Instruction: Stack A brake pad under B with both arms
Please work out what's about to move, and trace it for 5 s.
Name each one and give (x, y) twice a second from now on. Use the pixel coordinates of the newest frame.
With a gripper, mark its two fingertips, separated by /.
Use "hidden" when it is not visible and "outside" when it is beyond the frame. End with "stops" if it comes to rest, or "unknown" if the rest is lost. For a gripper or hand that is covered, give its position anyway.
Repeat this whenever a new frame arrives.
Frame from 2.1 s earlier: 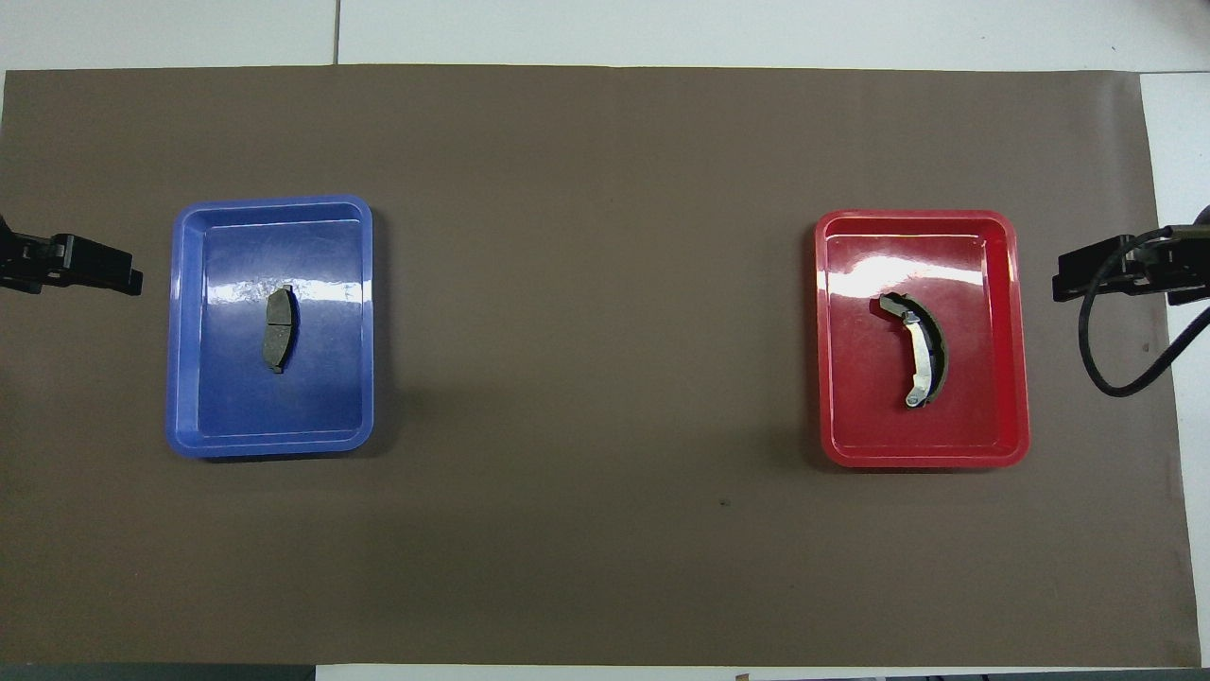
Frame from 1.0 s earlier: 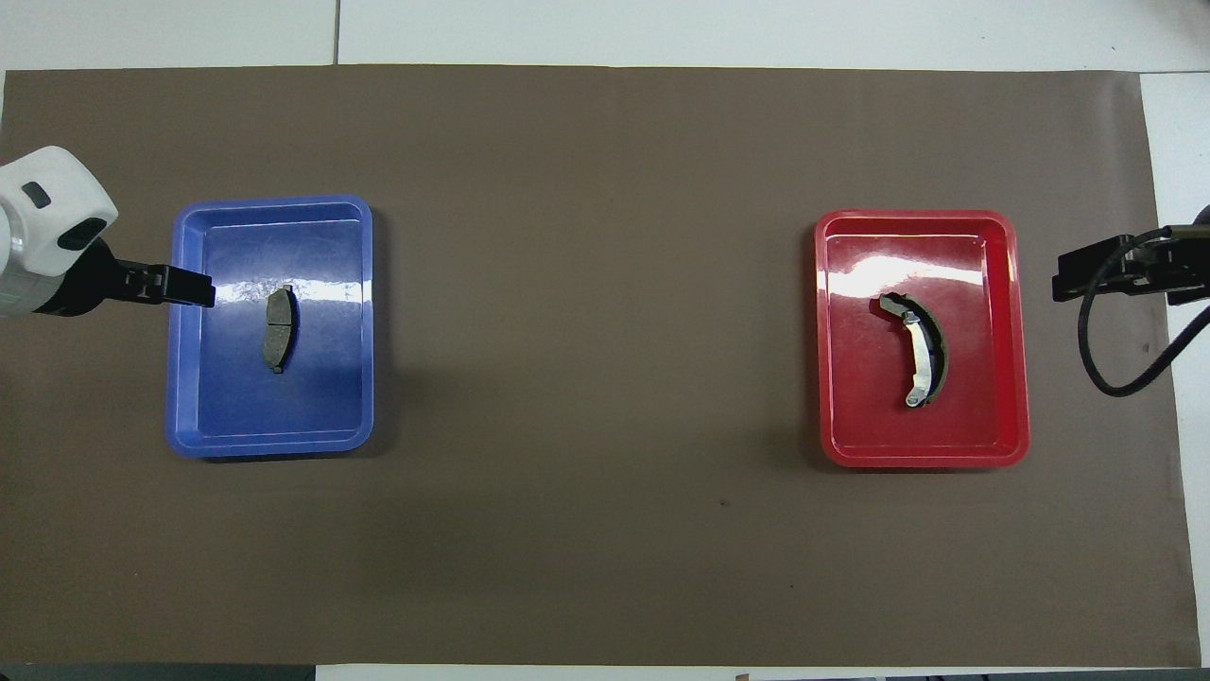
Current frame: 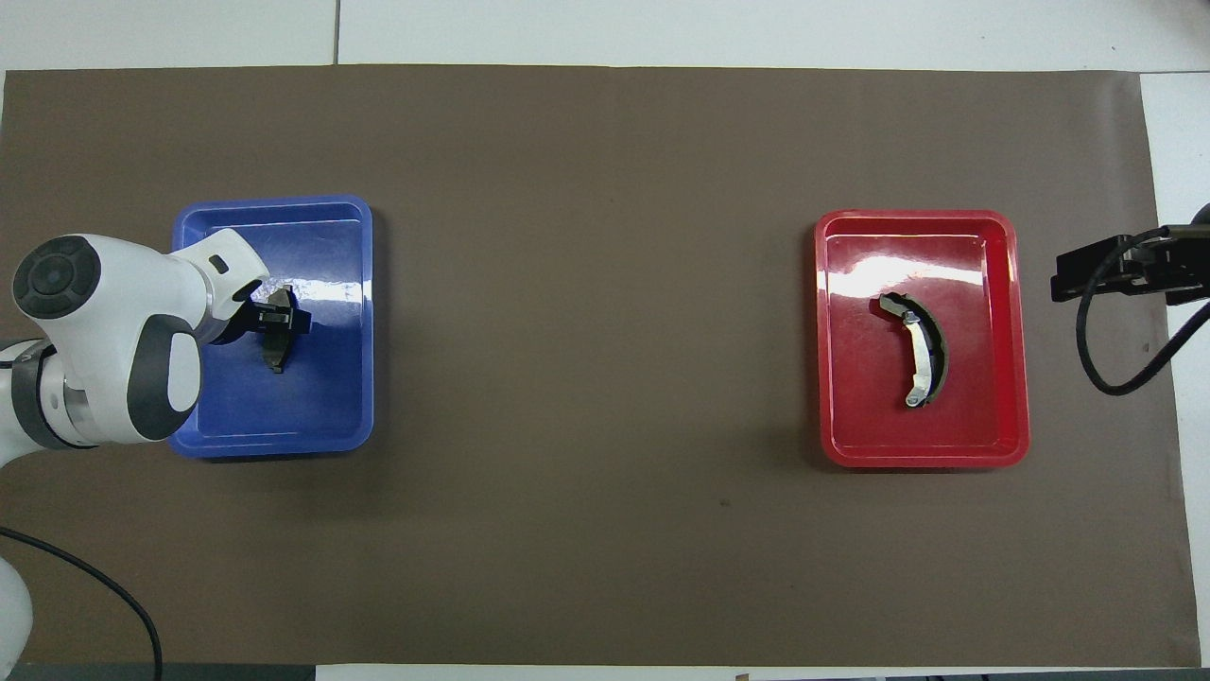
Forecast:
flat dark grey brake pad: (280, 329) (334, 329) (388, 329) hidden (560, 323) stops
curved black and silver brake shoe: (917, 348) (917, 348) (917, 348) (917, 348) (917, 348) (917, 348) (917, 348) (915, 345) (854, 298) (717, 278) hidden
robot's left gripper: (294, 318)/(241, 315) (279, 323)/(253, 322) (376, 316)/(348, 315) (536, 317)/(510, 317) (583, 311)/(535, 310) (500, 268)/(429, 272) (273, 275)/(190, 272) (130, 295)/(35, 292) stops
robot's right gripper: (1172, 290)/(1063, 287) (1172, 290)/(1063, 287) (1170, 291)/(1061, 288) (1113, 289)/(1018, 286) (1013, 294)/(937, 295) (968, 333)/(900, 339) (958, 342)/(896, 350) (937, 345)/(908, 348) (893, 296)/(860, 296) (734, 286)/(702, 282) (643, 305)/(613, 303)

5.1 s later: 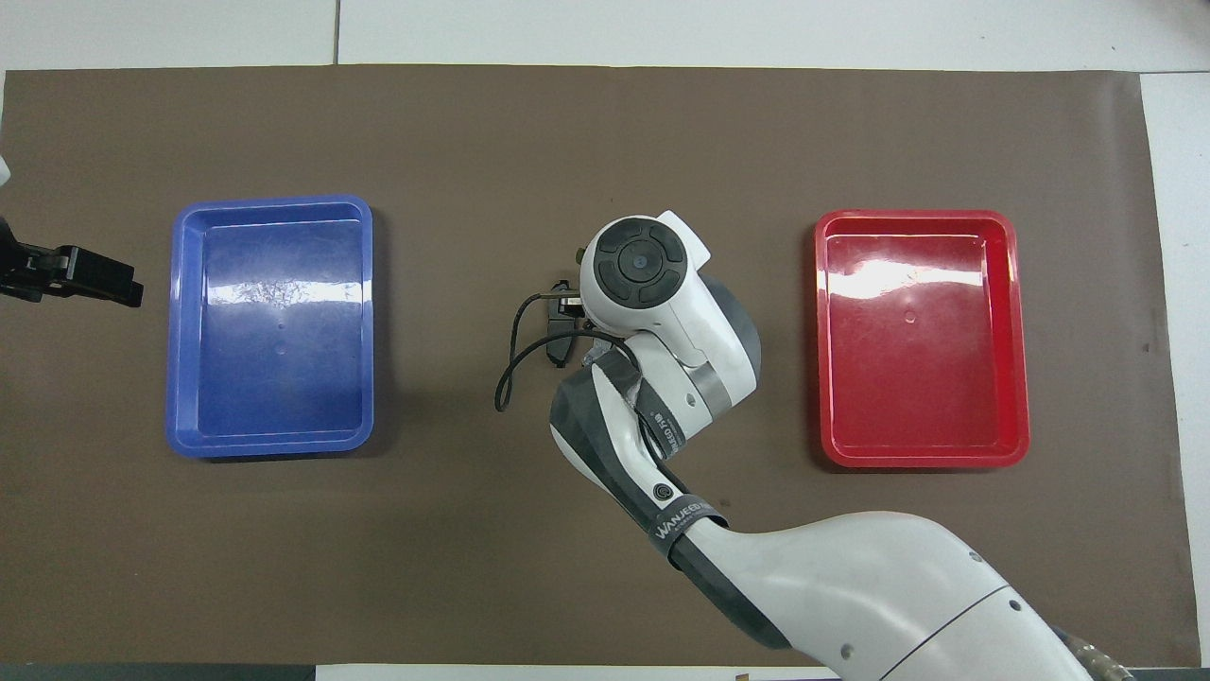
robot's right gripper: (630, 311)/(599, 309) (596, 329)/(567, 329) (594, 324)/(565, 323) (595, 323)/(562, 322) (619, 306)/(553, 302) (803, 233)/(725, 218) (1028, 244)/(933, 231) (1172, 286)/(1064, 270) (1161, 286)/(1051, 281) (1169, 289)/(1059, 289) (1169, 290)/(1059, 289)

